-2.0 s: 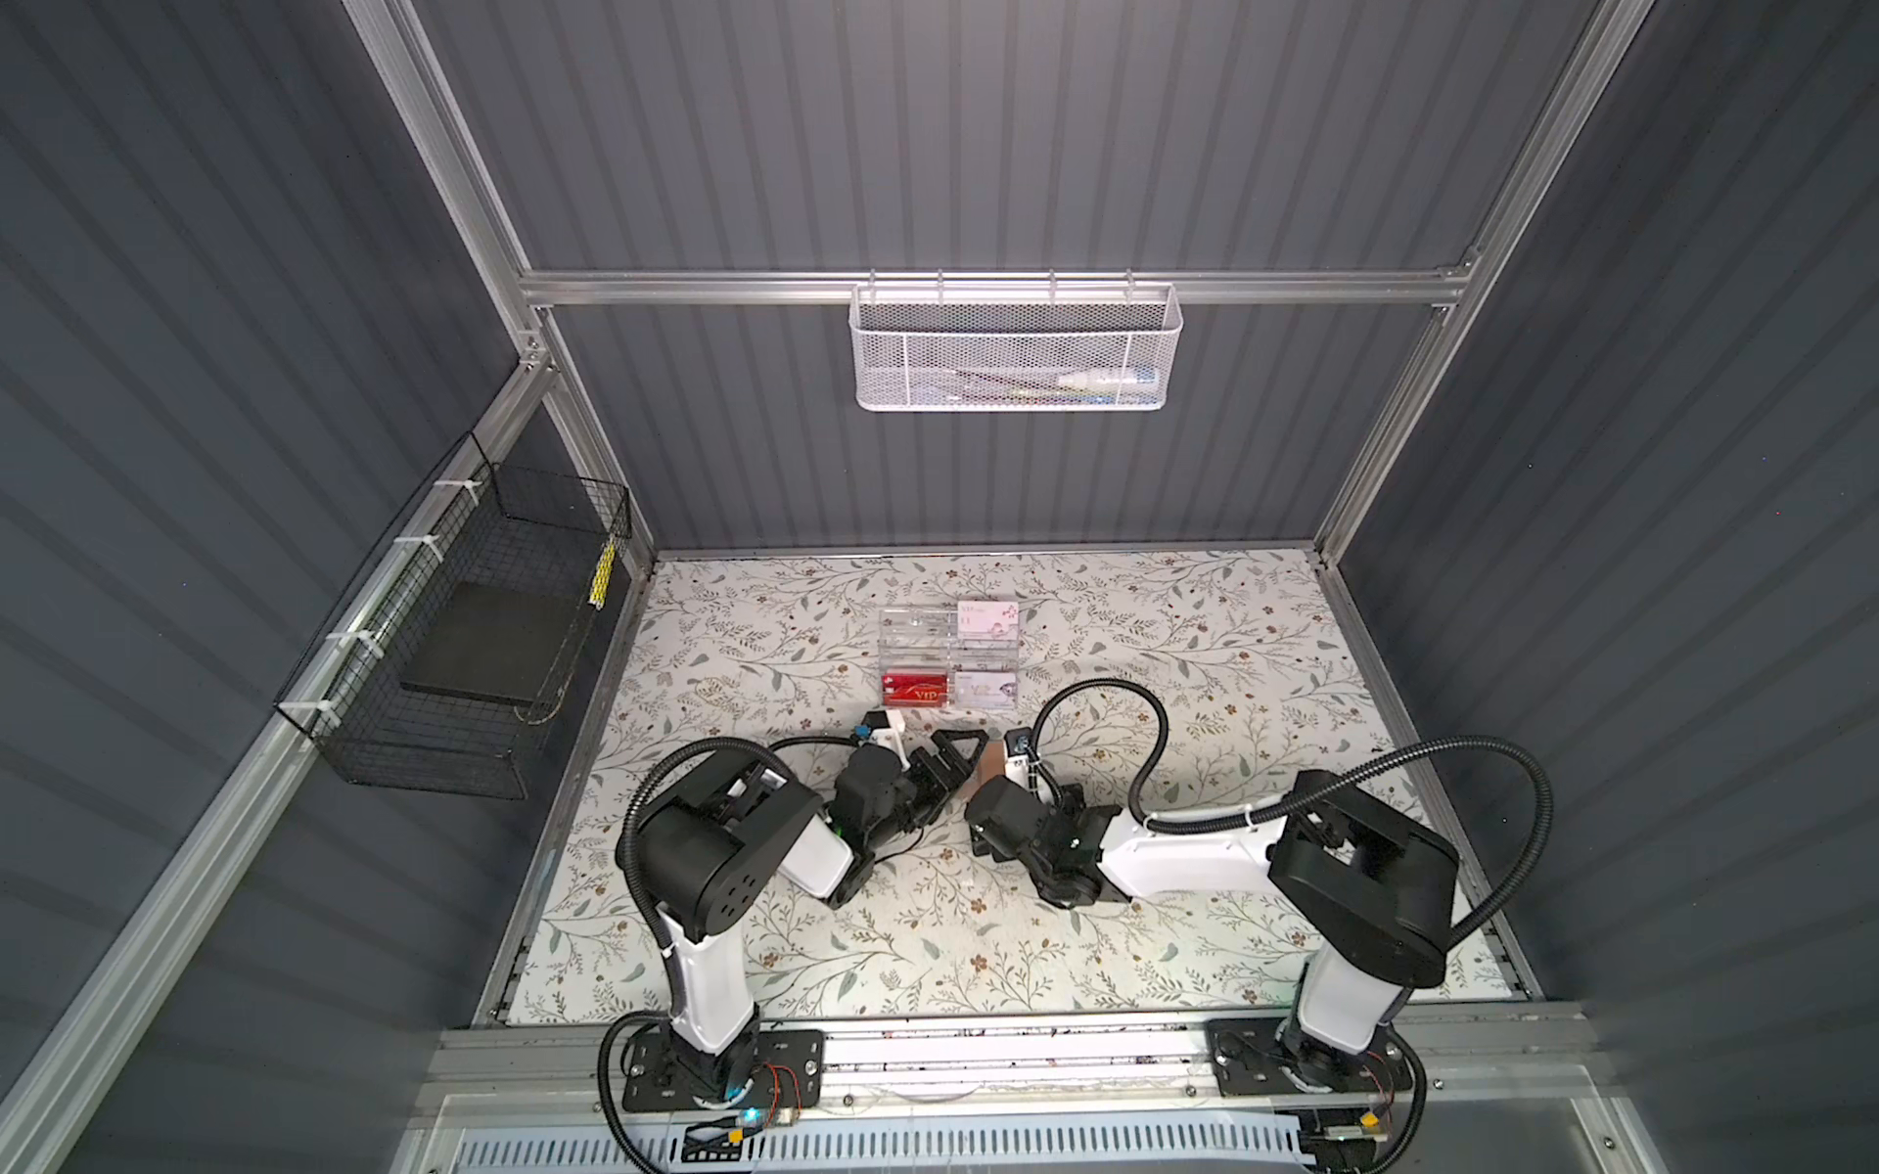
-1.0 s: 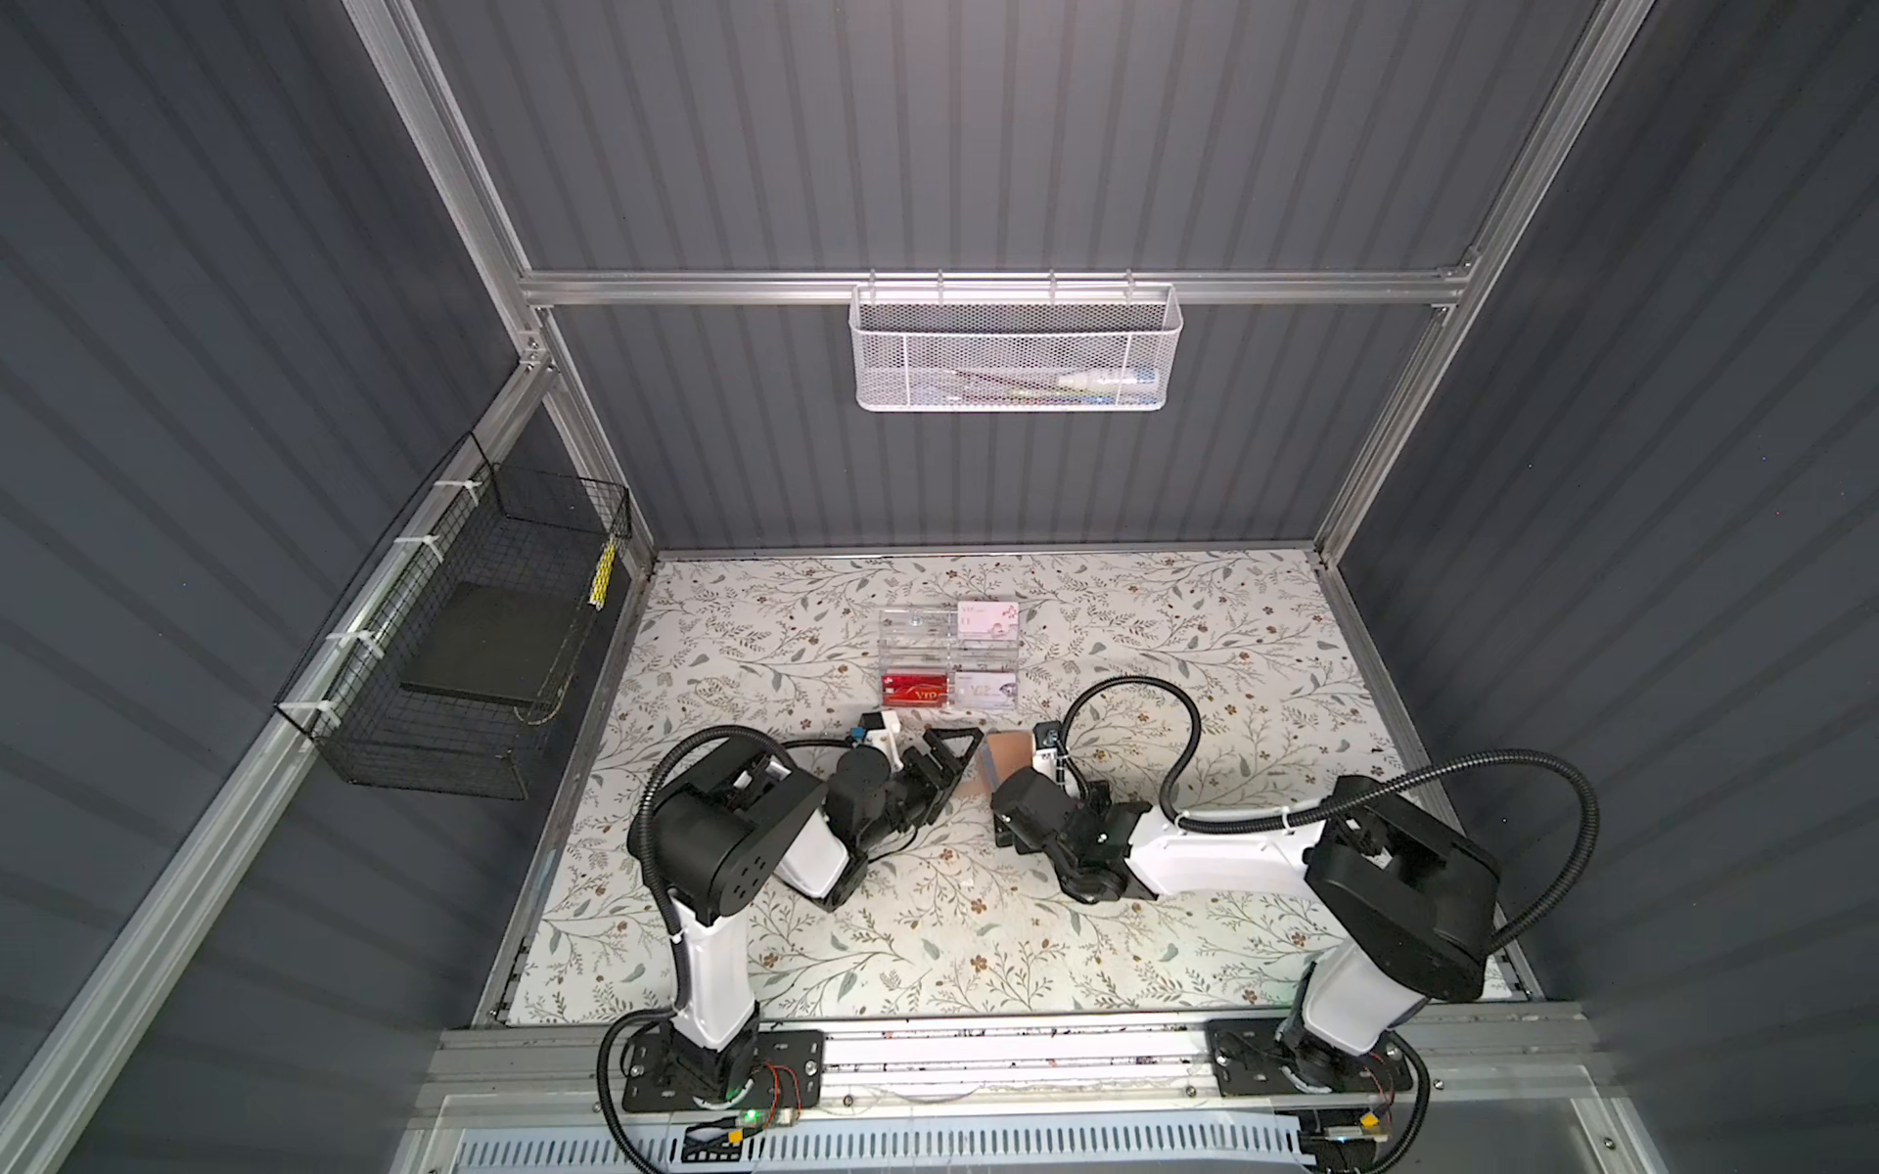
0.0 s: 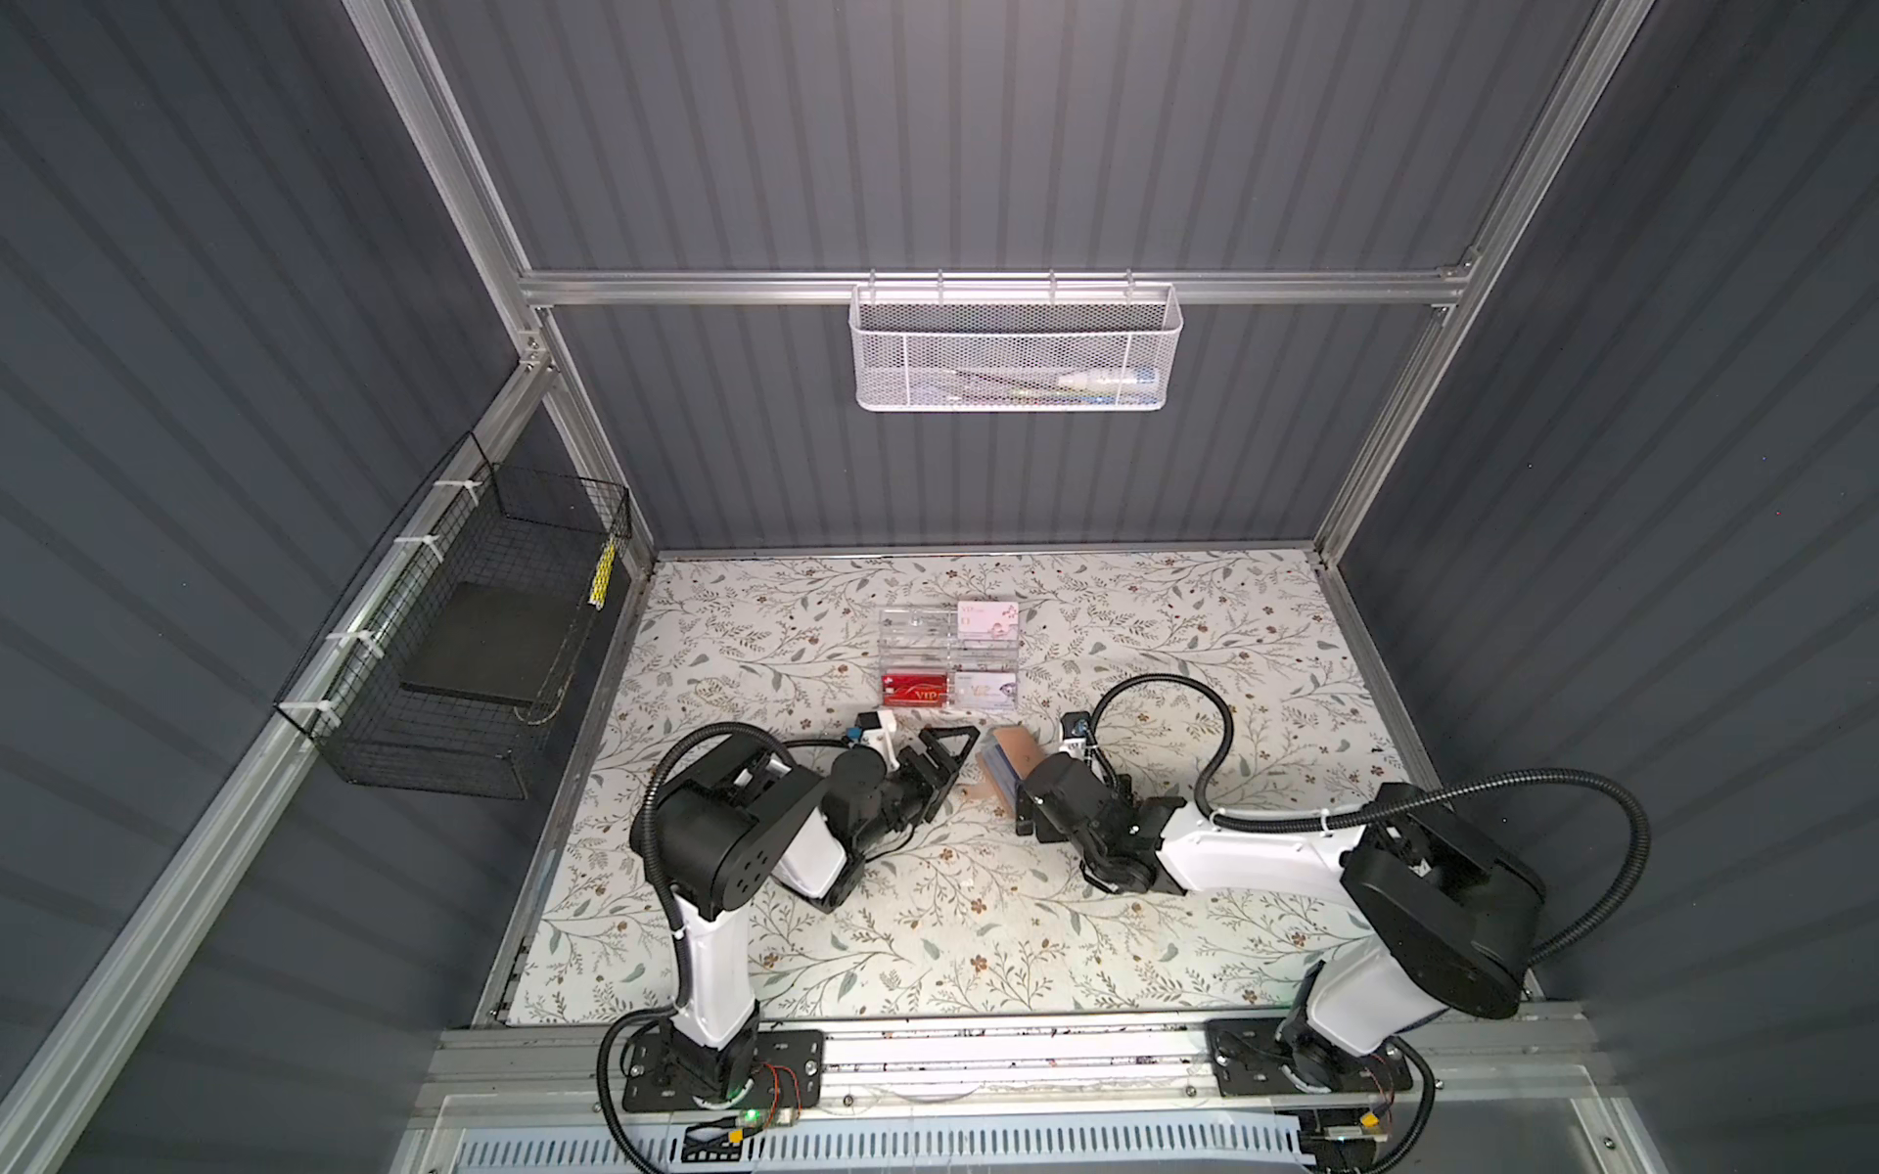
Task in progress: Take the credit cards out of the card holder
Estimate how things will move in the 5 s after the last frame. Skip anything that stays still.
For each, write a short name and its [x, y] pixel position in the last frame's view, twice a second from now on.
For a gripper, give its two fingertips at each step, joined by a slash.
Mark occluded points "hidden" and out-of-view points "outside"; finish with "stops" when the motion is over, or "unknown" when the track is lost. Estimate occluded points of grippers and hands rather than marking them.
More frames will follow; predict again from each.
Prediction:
tan card holder: [1010, 766] [1015, 766] [1018, 766] [1031, 766] [1041, 771] stops
robot's left gripper: [954, 773]/[974, 734] [954, 773]/[974, 734] [948, 779]/[974, 740] [955, 760]/[989, 723] [1019, 762]/[1053, 723] [1038, 758]/[1068, 716] [1035, 765]/[1060, 724] stops
robot's right gripper: [1023, 787]/[1094, 782] [1035, 775]/[1106, 773] [1049, 772]/[1094, 768] [1069, 778]/[1072, 778] [1074, 797]/[1078, 797] [1074, 797]/[1078, 797] [1078, 790]/[1105, 792] [1082, 756]/[1099, 758] [1100, 775]/[1125, 777] [1103, 776]/[1130, 778] [1080, 768]/[1103, 767]

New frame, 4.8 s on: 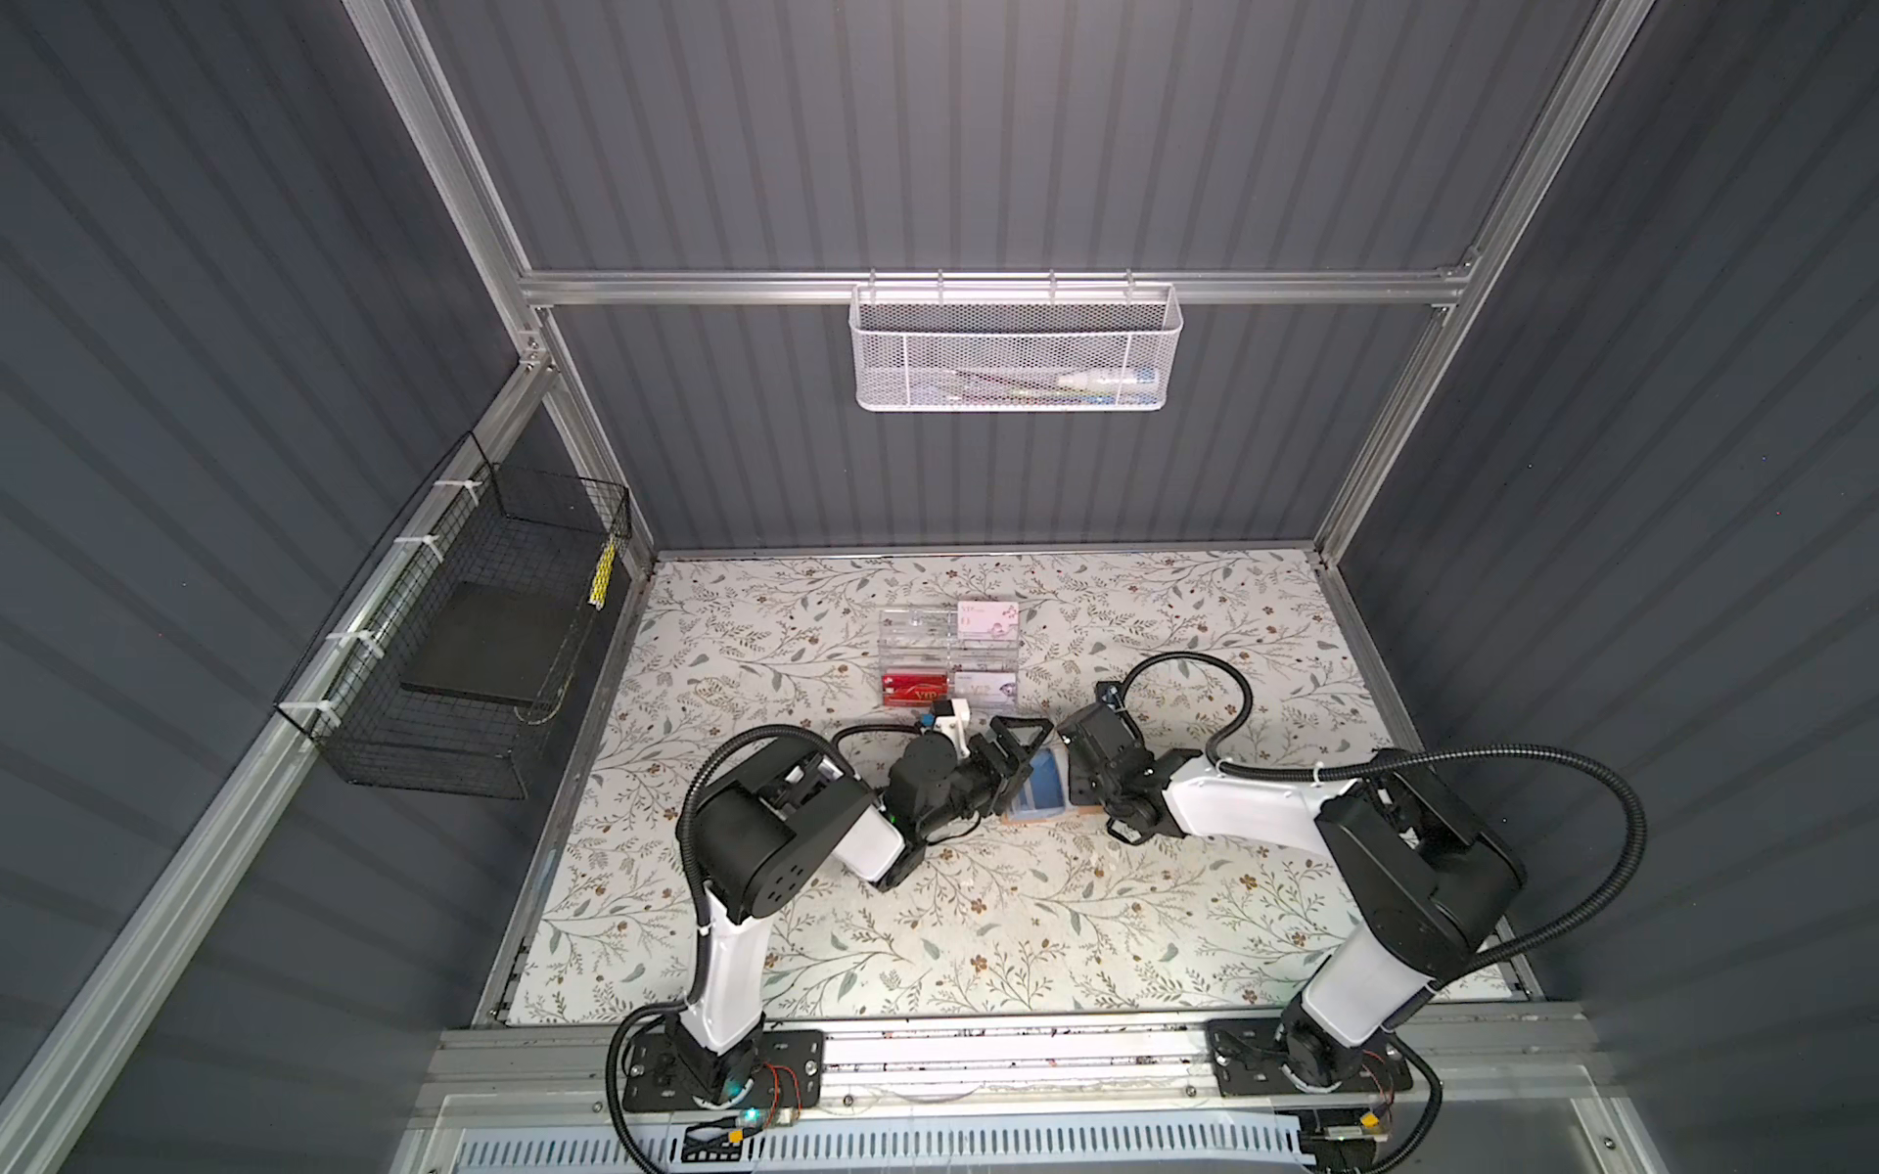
robot's right gripper: [1086, 764]/[1110, 764] [1070, 769]/[1088, 768] [1060, 776]/[1075, 777] [1057, 777]/[1068, 780] [1057, 776]/[1065, 781] stops

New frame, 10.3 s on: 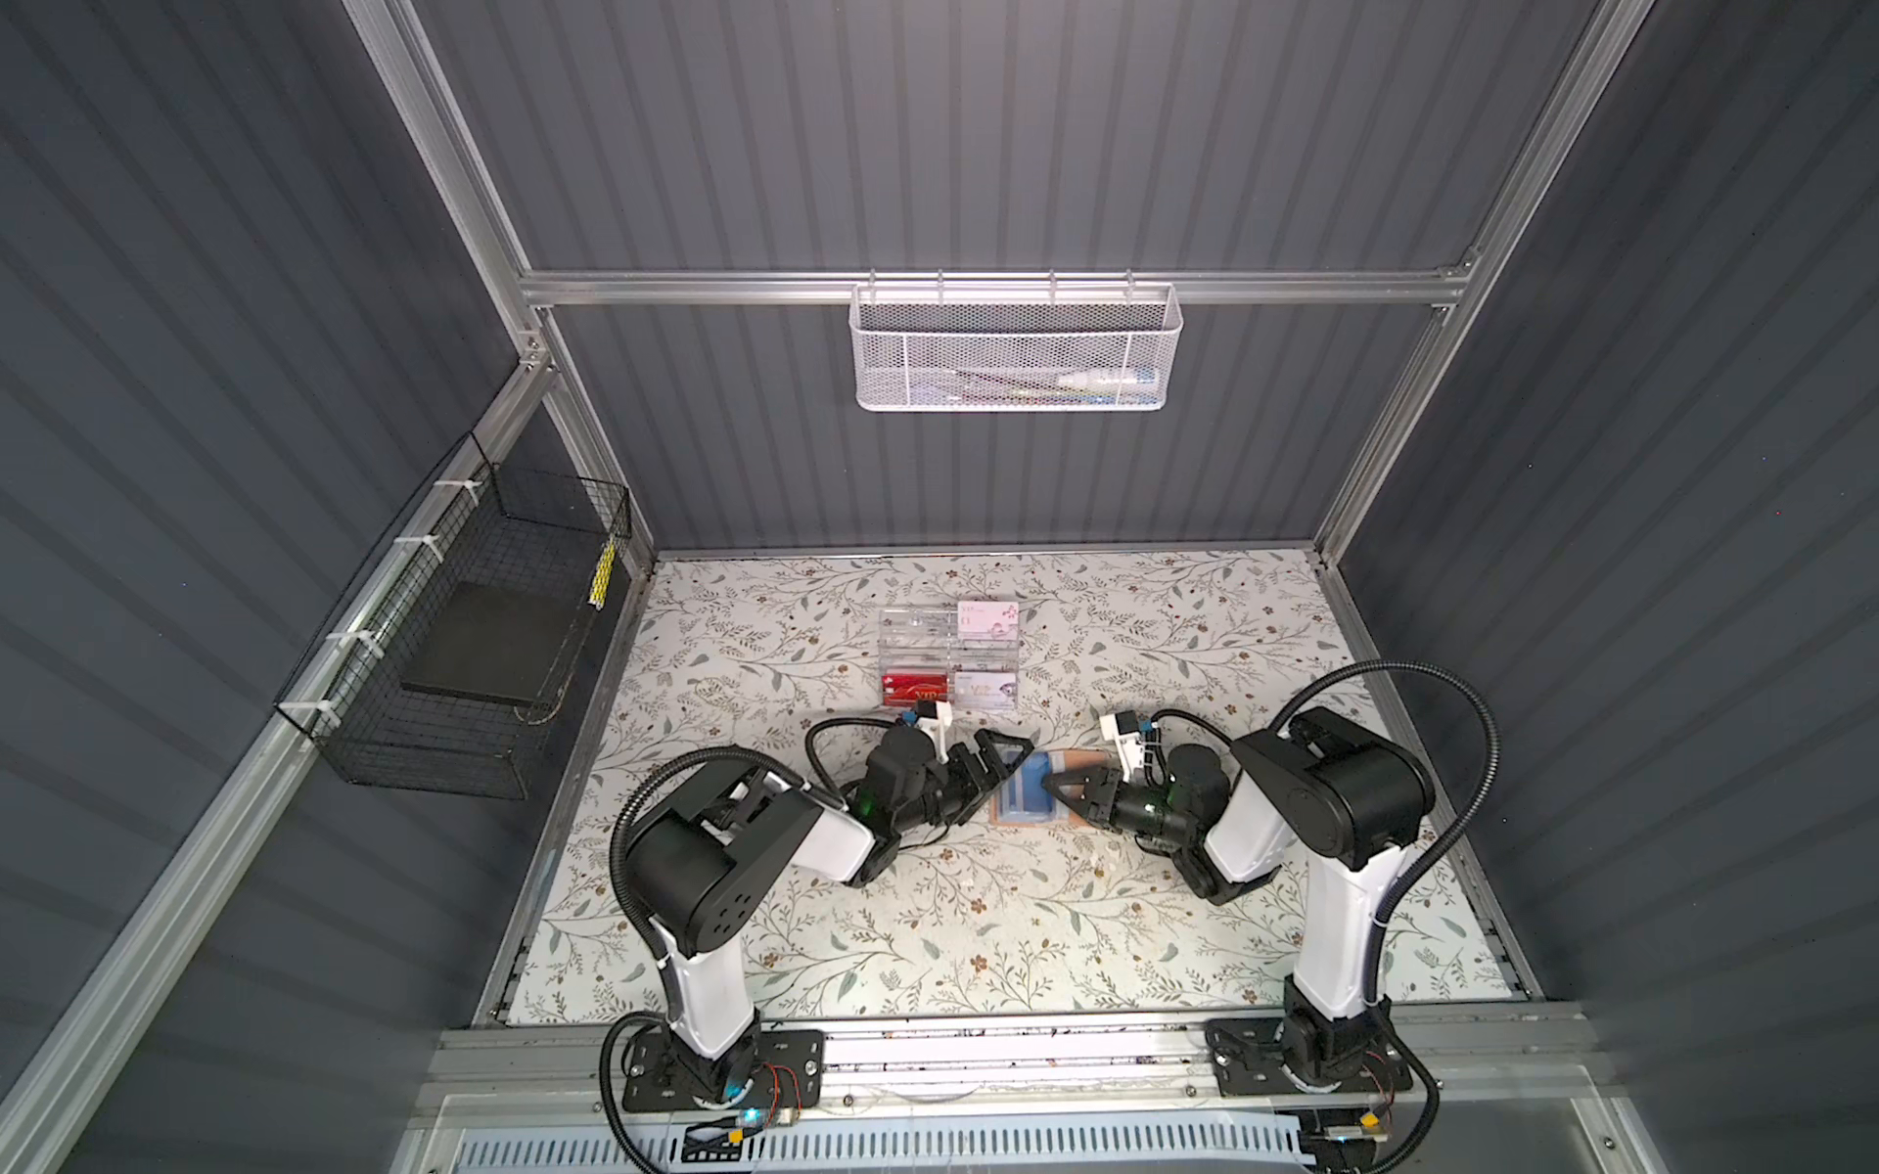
blue credit card: [1033, 784] [1033, 783] [1030, 780] [1029, 778] [1033, 778] [1035, 778] [1042, 777] [1055, 771] [1070, 753] [1073, 734] [1047, 733]
robot's left gripper: [1001, 783]/[1033, 749] [1001, 782]/[1033, 748] [1000, 780]/[1032, 747] [999, 782]/[1030, 748] [999, 782]/[1031, 749] [999, 782]/[1031, 749] [1000, 782]/[1031, 749] [1000, 782]/[1031, 749] [994, 786]/[1032, 755] [995, 730]/[1045, 713] [1000, 720]/[1053, 719]
robot's right gripper: [1041, 786]/[1046, 790] [1038, 787]/[1043, 792] [1027, 785]/[1031, 790] [1027, 786]/[1031, 790] [1038, 780]/[1042, 785] [1041, 781]/[1042, 783] [1052, 782]/[1052, 783] [1066, 783]/[1067, 784] [1087, 755]/[1088, 756] [1087, 740]/[1088, 741] [1055, 738]/[1056, 738]

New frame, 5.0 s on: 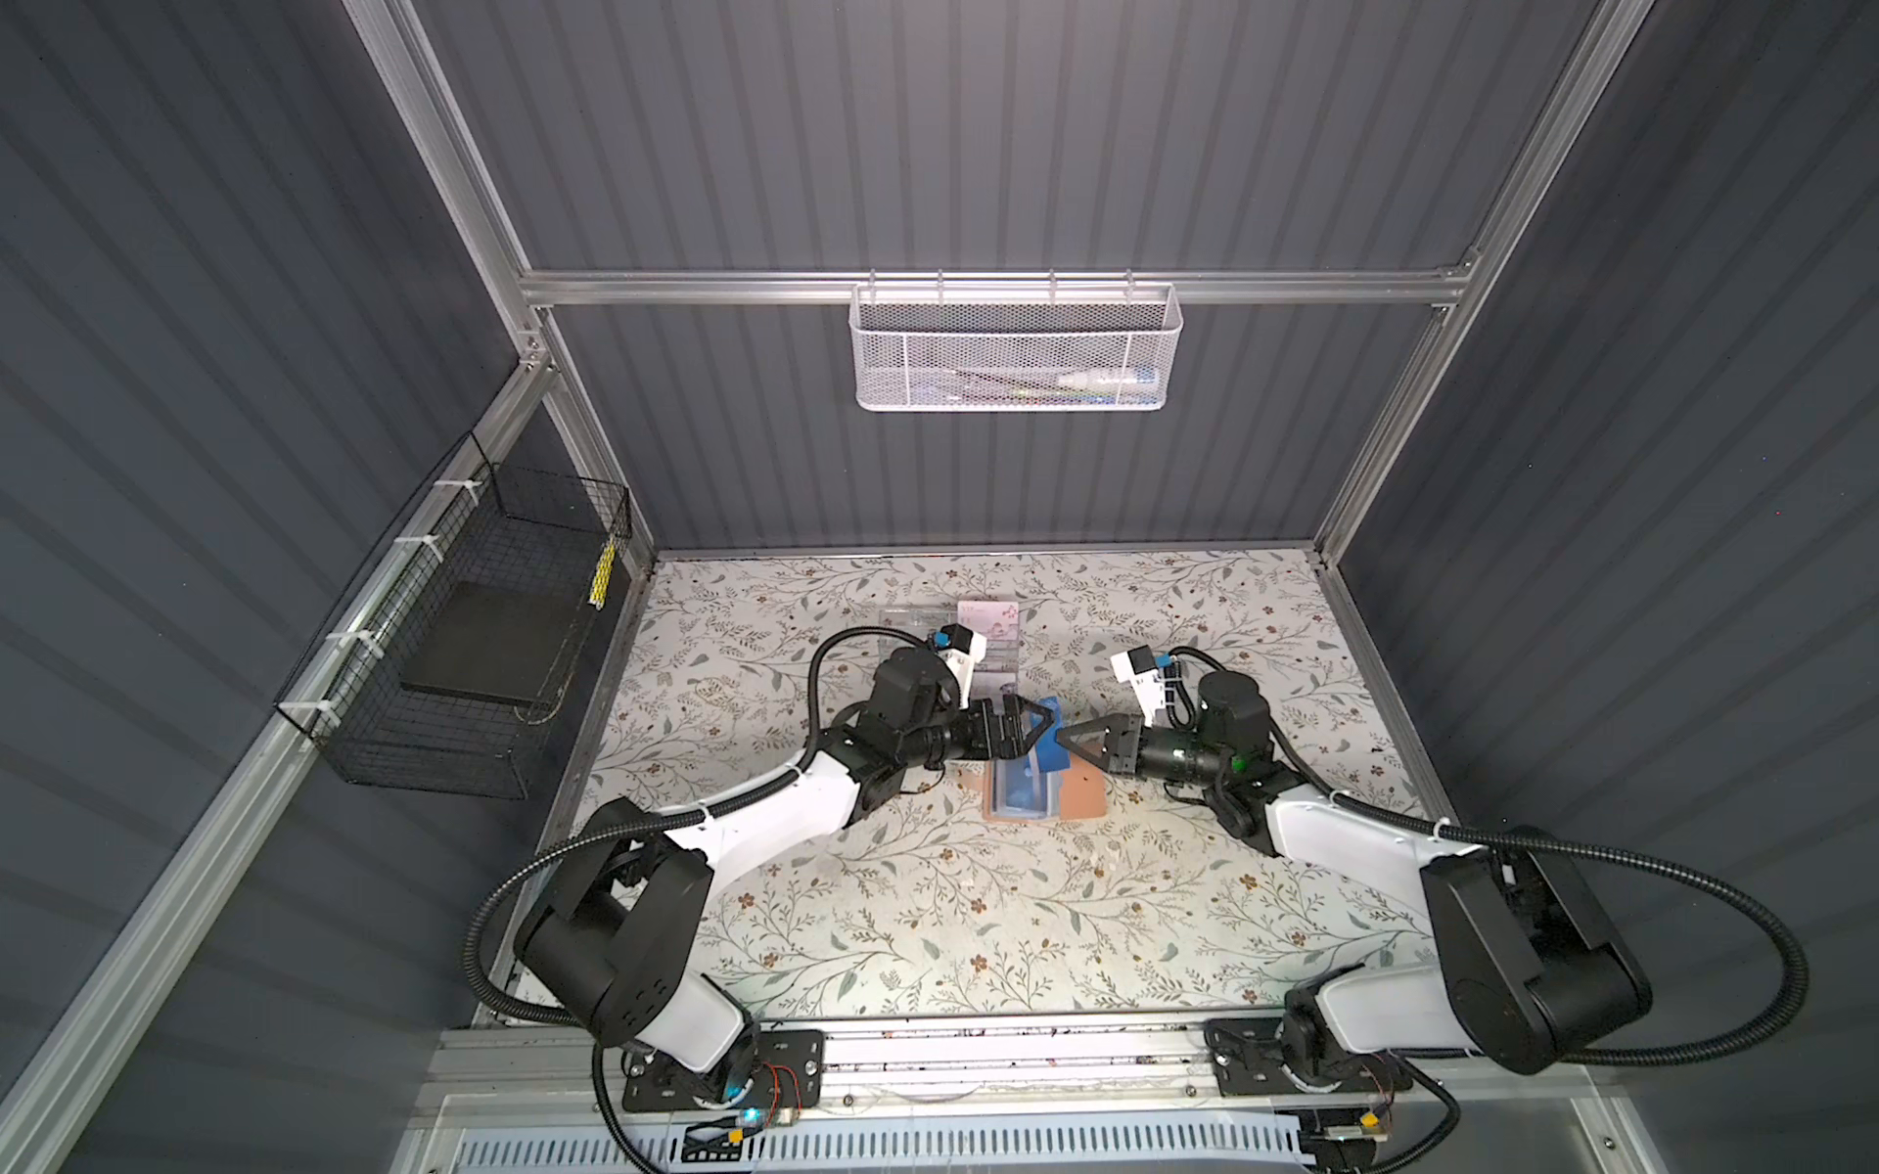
blue credit card: [1048, 734] [1032, 726] [1024, 717] [1017, 718] [1004, 713] [948, 687] hidden hidden hidden hidden hidden
robot's left gripper: [999, 720]/[1053, 719] [1010, 714]/[1048, 718] [1008, 715]/[1025, 717] [1008, 723]/[1009, 723] [994, 712]/[995, 712] [923, 667]/[924, 666] [856, 652]/[857, 650] [897, 651]/[898, 649] stops
robot's right gripper: [1057, 738]/[1058, 738] [1041, 731]/[1042, 731] [1034, 721]/[1035, 721] [1030, 727]/[1031, 728] [1034, 705]/[1051, 714] [1054, 689]/[1092, 695] [1014, 698]/[1074, 677] [1016, 706]/[1081, 680] stops

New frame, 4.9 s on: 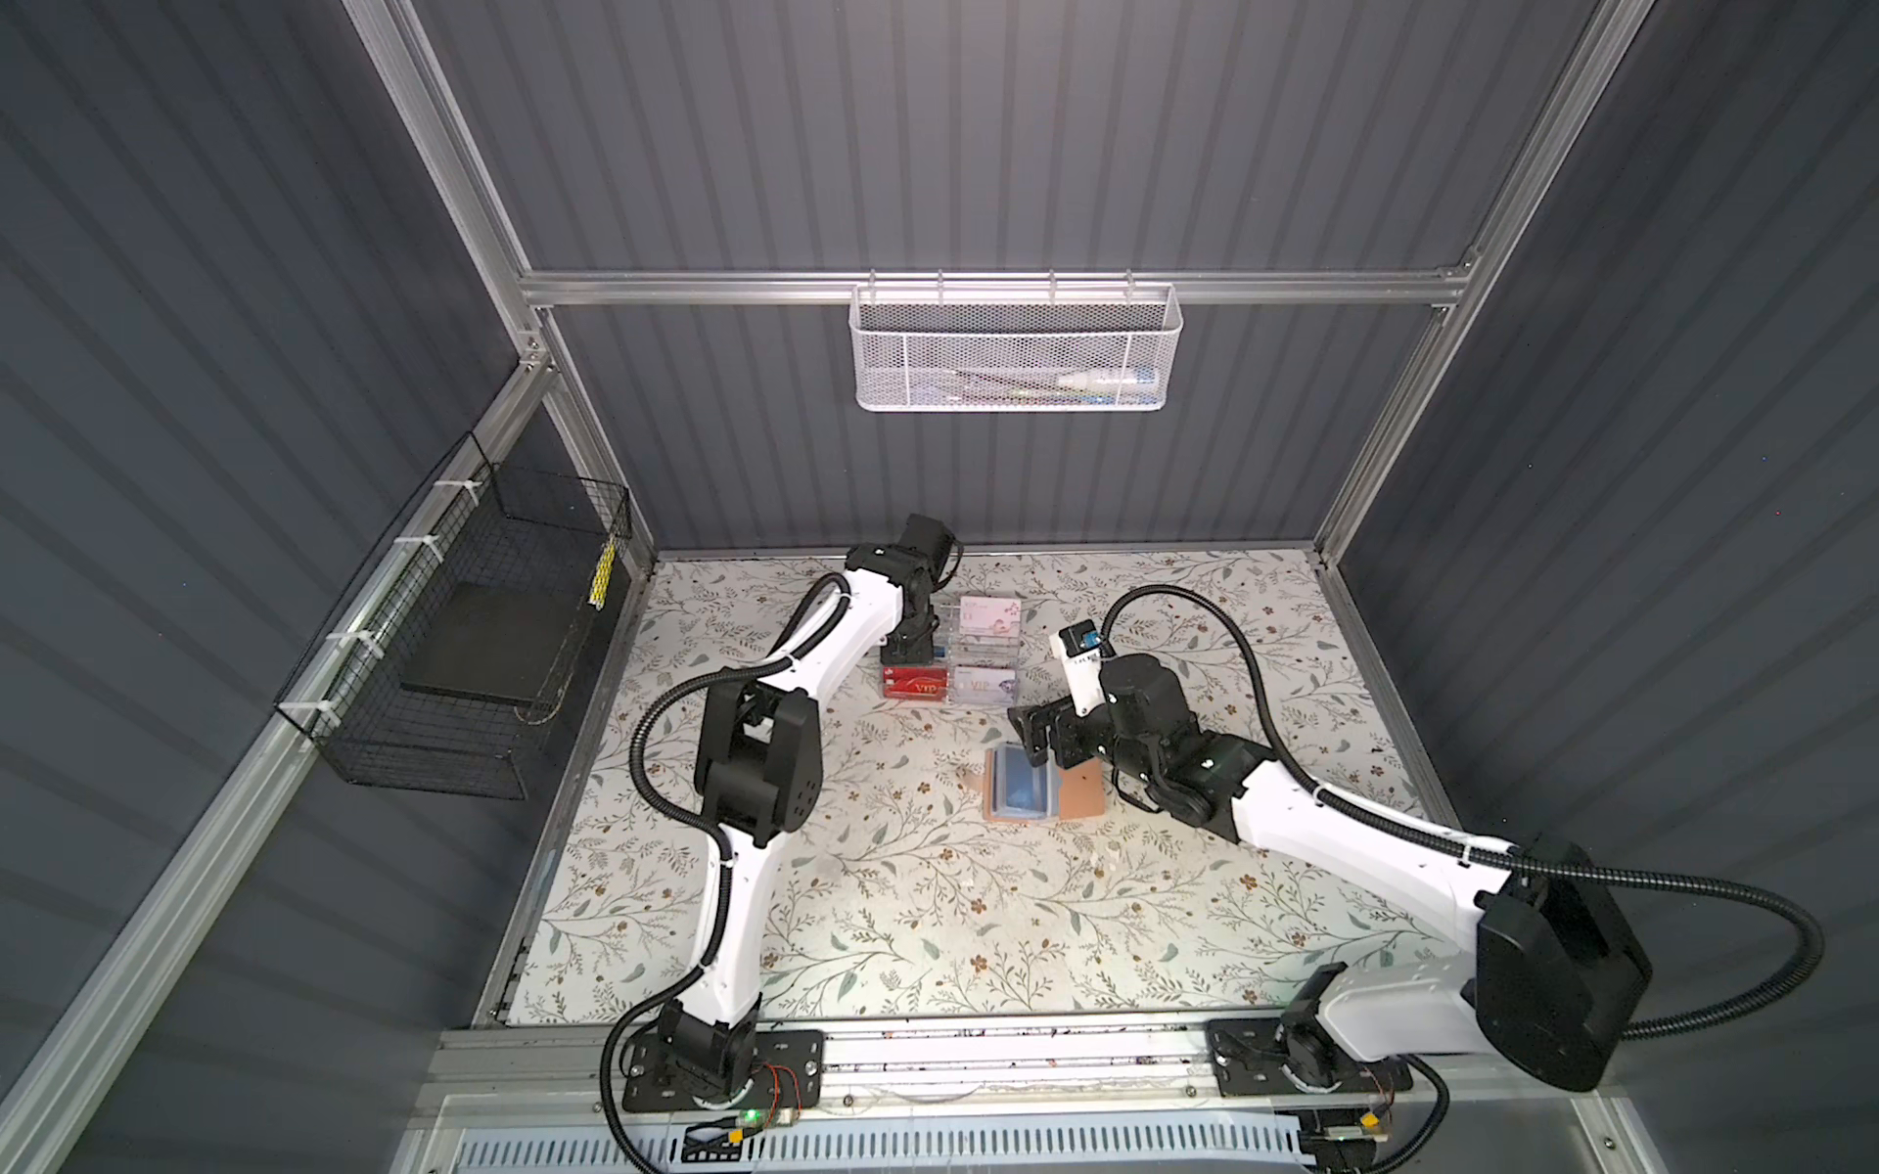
robot's left gripper: [908, 647]/[908, 645] [908, 647]/[908, 645] [910, 648]/[910, 646] [903, 650]/[904, 649] [905, 658]/[905, 655] [907, 656]/[908, 645] [911, 648]/[913, 635] [914, 656]/[917, 643] [911, 630]/[914, 616] [893, 624]/[934, 566] [897, 675]/[964, 647]
robot's right gripper: [1010, 713]/[1074, 686] [1009, 713]/[1074, 686] [1009, 713]/[1073, 686] [1008, 715]/[1072, 688] [1008, 716]/[1071, 689] [1007, 716]/[1071, 689] [1006, 717]/[1070, 690] [1005, 718]/[1069, 690] [1004, 720]/[1067, 692] [1006, 719]/[1070, 693] [1059, 689]/[1124, 685]

